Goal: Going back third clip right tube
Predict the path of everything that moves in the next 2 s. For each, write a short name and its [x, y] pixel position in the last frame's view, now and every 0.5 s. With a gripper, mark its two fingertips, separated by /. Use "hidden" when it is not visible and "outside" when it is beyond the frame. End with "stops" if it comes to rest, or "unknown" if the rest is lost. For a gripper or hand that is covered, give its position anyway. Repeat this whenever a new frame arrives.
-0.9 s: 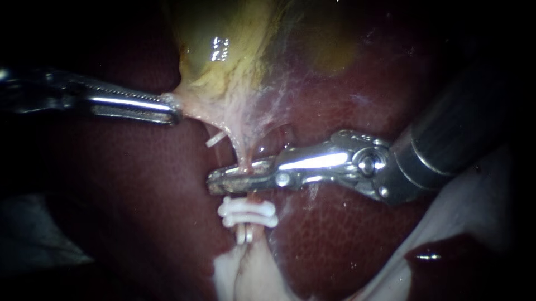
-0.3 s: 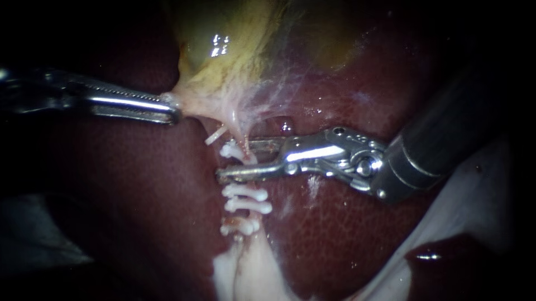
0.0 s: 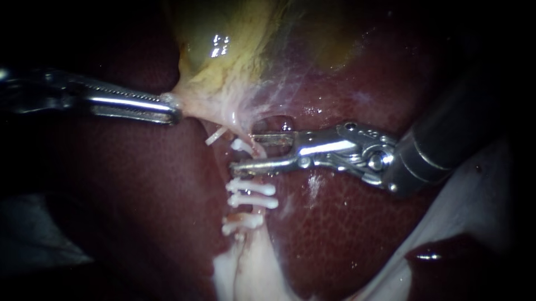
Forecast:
white surgical clip: [249, 150] [265, 157] [240, 163] stops
right gripper: [239, 140]/[230, 169] [255, 144]/[250, 181] [228, 171]/[214, 204] [245, 156]/[240, 195] [289, 141]/[289, 188]

